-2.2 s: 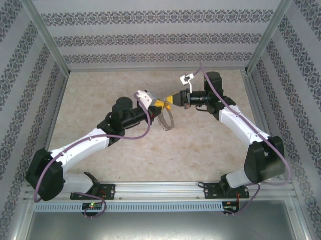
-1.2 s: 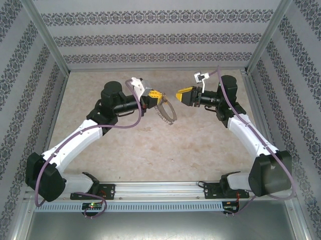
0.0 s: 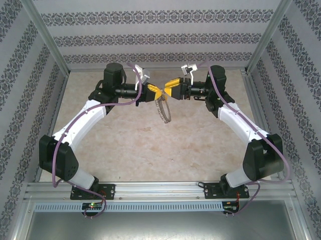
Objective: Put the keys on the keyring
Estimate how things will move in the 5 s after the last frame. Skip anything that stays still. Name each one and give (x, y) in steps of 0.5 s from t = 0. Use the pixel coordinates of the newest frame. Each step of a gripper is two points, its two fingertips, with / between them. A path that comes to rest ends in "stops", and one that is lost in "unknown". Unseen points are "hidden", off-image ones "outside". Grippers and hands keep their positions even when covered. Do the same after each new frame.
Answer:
robot's right gripper: (165, 90)/(166, 86) (165, 92)/(167, 88) (168, 96)/(171, 93) (165, 97)/(168, 94) (165, 98)/(168, 95) (164, 97)/(166, 95) (166, 94)/(166, 94) (169, 89)/(169, 88) (177, 85)/(177, 85) (170, 92)/(173, 89) (166, 97)/(168, 94)

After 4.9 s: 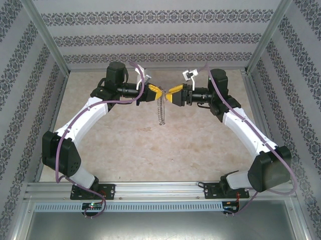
grey oval keyring holder with wire rings: (161, 106) (164, 108) (163, 107) (162, 107) (162, 108) (161, 109) (159, 107) (165, 104) (169, 105) (170, 108) (168, 111)
key with yellow tag: (167, 97) (168, 97) (167, 99) (166, 101) (165, 101) (165, 101) (167, 100) (169, 97) (172, 98) (173, 101) (171, 104)
robot's left gripper: (161, 94)/(161, 94) (161, 93)/(161, 93) (161, 93)/(161, 93) (161, 93)/(161, 93) (161, 94)/(161, 94) (161, 93)/(161, 93) (160, 90)/(161, 93) (149, 86)/(154, 93) (152, 84)/(156, 92) (161, 89)/(162, 94) (165, 92)/(165, 97)
robot's right gripper: (167, 96)/(169, 92) (167, 97)/(167, 97) (164, 105)/(166, 102) (173, 93)/(176, 90) (166, 92)/(167, 89) (164, 92)/(164, 91) (165, 91)/(165, 91) (169, 88)/(170, 88) (172, 92)/(172, 92) (171, 94)/(171, 94) (169, 97)/(169, 97)

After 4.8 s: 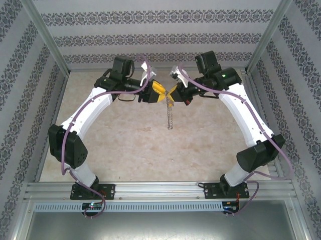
robot's right gripper: (169, 97)/(169, 96) (168, 97)/(169, 96) (168, 96)/(169, 96) (178, 99)/(181, 95) (172, 97)/(175, 93) (170, 102)/(172, 99) (167, 103)/(167, 103) (174, 102)/(175, 100) (175, 93)/(176, 90) (169, 91)/(171, 89) (168, 91)/(168, 91)

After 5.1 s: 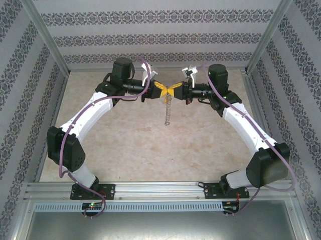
grey oval keyring holder with wire rings: (168, 106) (161, 102) (164, 92) (165, 84) (160, 80) (160, 81) (159, 81) (158, 81) (154, 78) (154, 77) (163, 81)
key with yellow tag: (166, 100) (168, 95) (167, 85) (168, 77) (164, 75) (162, 75) (162, 77) (162, 80) (165, 82) (168, 88) (173, 95)
robot's left gripper: (167, 91)/(167, 91) (152, 77)/(162, 89) (144, 79)/(157, 82) (143, 94)/(148, 81) (158, 100)/(155, 84) (159, 93)/(153, 77) (159, 95)/(153, 80) (155, 91)/(151, 81) (152, 86)/(151, 84) (146, 78)/(146, 77) (150, 68)/(150, 68)
robot's right gripper: (168, 91)/(168, 91) (167, 84)/(167, 84) (168, 77)/(168, 77) (169, 67)/(169, 67) (166, 64)/(166, 64) (164, 65)/(164, 65) (163, 71)/(163, 71) (164, 70)/(164, 70) (164, 73)/(164, 73) (168, 78)/(169, 78) (188, 82)/(193, 83)

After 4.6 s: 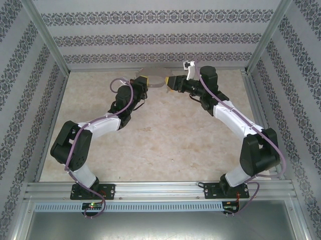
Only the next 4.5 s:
grey oval keyring holder with wire rings: (154, 77) (165, 82) (175, 86) (177, 99) (179, 112) (172, 106) stops
key with yellow tag: (169, 89) (174, 96) (179, 104) (182, 118) (186, 133) (183, 124) stops
robot's left gripper: (147, 77)/(147, 77) (151, 65)/(151, 65) (168, 80)/(169, 80) (181, 110)/(181, 110) (174, 108)/(174, 108) (167, 103)/(167, 103) (148, 104)/(158, 98) (128, 95)/(143, 88) (95, 101)/(115, 101) (92, 118)/(110, 118)
robot's right gripper: (167, 79)/(171, 78) (190, 84)/(196, 85) (208, 91)/(215, 94) (215, 92)/(221, 96) (208, 93)/(215, 96) (205, 95)/(212, 98) (205, 95)/(212, 98) (207, 96)/(220, 102) (218, 103)/(236, 108) (210, 112)/(227, 114)

